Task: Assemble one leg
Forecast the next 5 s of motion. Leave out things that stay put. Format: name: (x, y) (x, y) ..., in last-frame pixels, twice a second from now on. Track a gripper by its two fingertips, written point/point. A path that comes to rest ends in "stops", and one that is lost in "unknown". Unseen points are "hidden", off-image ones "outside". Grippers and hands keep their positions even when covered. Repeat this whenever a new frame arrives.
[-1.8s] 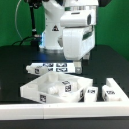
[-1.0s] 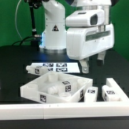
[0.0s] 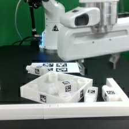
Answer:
white square tabletop: (57, 88) (57, 88) (57, 88) (57, 88) (57, 88) (58, 88) (58, 88) (57, 88) (56, 88) (54, 87) (52, 87)
white table leg: (91, 95) (91, 95) (91, 95) (91, 95) (91, 95) (91, 95) (91, 95) (91, 95) (91, 95) (91, 89) (91, 82)
white table leg: (63, 87) (63, 87) (63, 87) (63, 87) (64, 88) (64, 88) (64, 88) (62, 87) (60, 87) (60, 86) (61, 85)
gripper: (85, 72)/(105, 68) (86, 77)/(111, 72) (87, 83)/(110, 80) (85, 90)/(109, 86) (84, 91)/(108, 87) (80, 95)/(104, 91) (84, 94)/(108, 91) (81, 98)/(104, 94) (75, 99)/(98, 95) (81, 99)/(94, 97) (84, 95)/(95, 93)

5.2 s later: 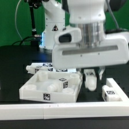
white table leg: (91, 79) (91, 73) (87, 66) (62, 56) (57, 59) (59, 64) (63, 68) stops
gripper: (86, 83)/(96, 81) (88, 67)/(97, 66) (84, 68)/(93, 67) (55, 55)/(62, 54) (54, 56)/(62, 55) (55, 66)/(62, 65) (59, 69)/(66, 68) (56, 69)/(71, 66) (64, 62)/(82, 59) (64, 64)/(82, 61) (85, 74)/(105, 70)

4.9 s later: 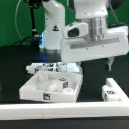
white table leg: (110, 96) (110, 96) (110, 96) (110, 96) (110, 96) (107, 96) (103, 97) (103, 97) (103, 97) (101, 97) (100, 95)
gripper: (82, 72)/(103, 69) (85, 74)/(105, 71) (87, 86)/(109, 82) (88, 87)/(110, 83) (90, 93)/(113, 89) (88, 95)/(110, 90) (83, 95)/(105, 91) (86, 94)/(109, 90) (87, 97)/(109, 93) (87, 98)/(106, 94) (93, 93)/(102, 92)

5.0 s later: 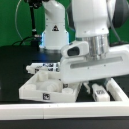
white table leg: (100, 95) (102, 77) (101, 64) (93, 60) (87, 61) (87, 67) (89, 69) stops
gripper: (93, 93)/(102, 92) (97, 63)/(106, 62) (98, 64)/(107, 63) (83, 57)/(90, 57) (83, 58)/(90, 57) (82, 65)/(89, 64) (84, 67)/(91, 67) (79, 61)/(94, 60) (72, 58)/(88, 55) (67, 59)/(81, 56) (58, 67)/(70, 63)

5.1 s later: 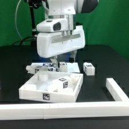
white square tabletop: (51, 86) (51, 86) (51, 86) (49, 87) (49, 87) (57, 88) (65, 92) (67, 93) (77, 92) (82, 92) (86, 92)
white table leg: (61, 84) (61, 84) (61, 84) (54, 86) (38, 86) (48, 90) (56, 95) (59, 95) (70, 96) (74, 96) (78, 96)
gripper: (58, 67)/(70, 63) (57, 73)/(69, 68) (57, 79)/(69, 73) (61, 77)/(65, 75) (66, 76)/(67, 75) (71, 76)/(72, 76) (69, 79)/(69, 78) (69, 79)/(69, 79) (78, 80)/(78, 79) (83, 79)/(82, 79) (83, 79)/(83, 79)

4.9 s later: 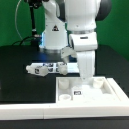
white table leg: (77, 96) (80, 96) stops
gripper: (84, 79)/(83, 79) (85, 79)/(84, 79) (84, 81)/(83, 78) (90, 69)/(91, 63) (98, 67)/(101, 61) (93, 65)/(104, 60) (92, 65)/(104, 61) (91, 63)/(106, 61) (86, 63)/(101, 60) (85, 64)/(101, 62) (84, 68)/(100, 66)

